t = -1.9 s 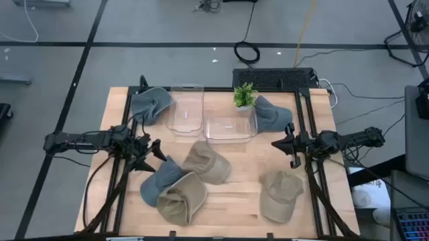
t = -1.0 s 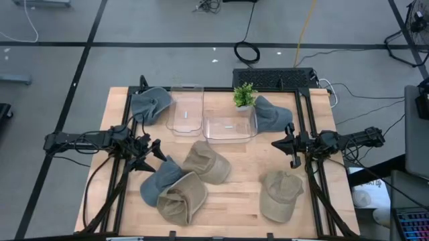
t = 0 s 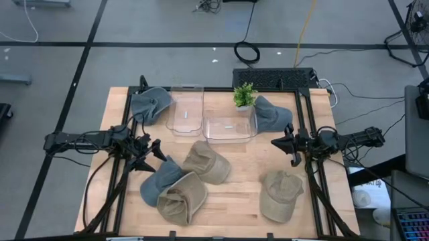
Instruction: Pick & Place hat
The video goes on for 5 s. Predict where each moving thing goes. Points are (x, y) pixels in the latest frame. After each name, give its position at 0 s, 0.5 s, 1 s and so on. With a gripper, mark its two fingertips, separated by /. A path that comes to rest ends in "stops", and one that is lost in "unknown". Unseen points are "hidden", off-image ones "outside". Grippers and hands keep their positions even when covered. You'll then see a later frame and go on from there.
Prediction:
robot's right gripper: (271, 143)/(271, 142) (273, 147)/(271, 138) (277, 124)/(280, 112) (275, 111)/(281, 98) (270, 102)/(276, 88) (261, 101)/(270, 86) (260, 113)/(268, 97) (265, 138)/(272, 120) (270, 156)/(278, 138) (278, 184)/(285, 164) (286, 201)/(290, 180)

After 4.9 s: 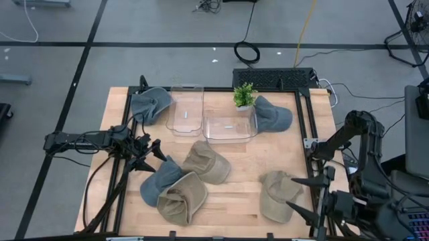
robot's right gripper: (286, 201)/(291, 180) (282, 205)/(285, 182) (264, 201)/(263, 179) (264, 211)/(259, 192) (278, 227)/(274, 212) (291, 235)/(288, 221) (290, 239)/(287, 224) (287, 225)/(285, 209) (286, 214)/(285, 200) (287, 208)/(286, 196) (286, 204)/(285, 192)

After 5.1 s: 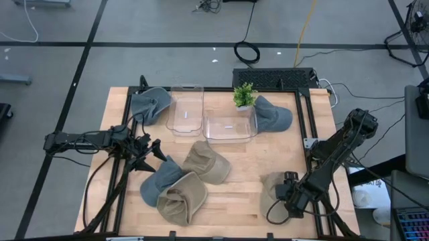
tan baseball cap: (280, 196) (279, 197) (279, 196) (273, 192) (249, 178) (227, 164) (215, 148) (210, 122) (208, 111) stops
robot's left gripper: (166, 162)/(155, 172) (166, 162)/(155, 172) (166, 162)/(155, 172) (166, 162)/(155, 172) (166, 162)/(155, 172) (166, 162)/(155, 172) (166, 162)/(155, 172) (166, 162)/(155, 172) (166, 162)/(155, 172) (167, 159)/(157, 169) (169, 152)/(160, 162)
robot's right gripper: (287, 205)/(286, 194) (286, 200)/(286, 198) (286, 199)/(286, 199) (283, 193)/(283, 193) (260, 180)/(260, 180) (236, 169)/(236, 169) (223, 156)/(223, 156) (218, 128)/(218, 128) (215, 119)/(215, 119) stops

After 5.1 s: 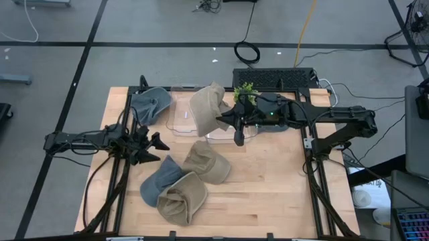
tan baseball cap: (208, 109) (209, 107) (211, 99) (215, 78) (221, 64) (224, 61) (224, 62) (223, 64) (227, 66) (224, 67) (206, 70)
robot's left gripper: (169, 150)/(160, 160) (162, 127)/(154, 139) (163, 107)/(160, 118) (178, 102)/(177, 113) (177, 85)/(179, 96) (190, 82)/(193, 94) (204, 83)/(208, 95) (207, 81)/(211, 93) (208, 85)/(209, 86) (200, 84)/(200, 84) (177, 82)/(177, 83)
robot's right gripper: (216, 117)/(216, 117) (216, 117)/(216, 117) (217, 111)/(217, 111) (220, 92)/(220, 92) (227, 78)/(227, 78) (227, 78)/(227, 78) (226, 78)/(226, 78) (225, 82)/(225, 82) (225, 83)/(225, 83) (224, 90)/(227, 86) (229, 95)/(239, 83)

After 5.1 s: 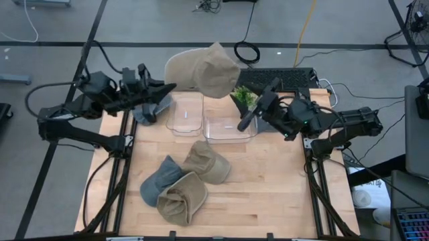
tan baseball cap: (204, 70) (205, 70) (210, 73) (212, 75) (247, 101) (241, 101) (248, 99) (246, 97) (241, 102) (244, 111) (243, 118)
robot's left gripper: (175, 83)/(175, 83) (172, 78)/(172, 79) (182, 88)/(182, 88) (183, 88)/(183, 89) (185, 92)/(187, 100) (187, 104)/(187, 112) (187, 108)/(186, 115) (185, 104)/(184, 110) (174, 100)/(172, 107) (170, 99)/(168, 106) (170, 99)/(168, 106)
robot's right gripper: (230, 94)/(241, 82) (235, 87)/(244, 80) (237, 84)/(248, 77) (238, 85)/(238, 84) (251, 94)/(251, 93) (264, 93)/(264, 93) (261, 87)/(261, 87) (250, 83)/(250, 83) (243, 92)/(243, 92) (243, 100)/(244, 100) (245, 108)/(246, 108)

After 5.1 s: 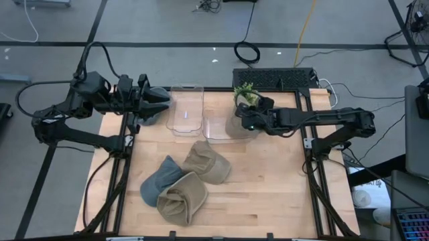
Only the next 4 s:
tan baseball cap: (243, 119) (243, 121) (241, 122) (234, 123) (238, 123) stops
robot's left gripper: (170, 99)/(168, 106) (170, 99)/(168, 106) (170, 99)/(168, 106) (170, 99)/(168, 106) (170, 99)/(168, 106) (170, 99)/(168, 106) (170, 99)/(168, 106) (170, 96)/(168, 102) (169, 90)/(169, 94)
robot's right gripper: (246, 109)/(247, 109) (249, 111)/(250, 111) (239, 109)/(240, 109) (242, 118)/(242, 118) (255, 117)/(255, 117) (251, 116)/(257, 120) (248, 102)/(253, 103) (247, 93)/(253, 88) (244, 98)/(249, 89)

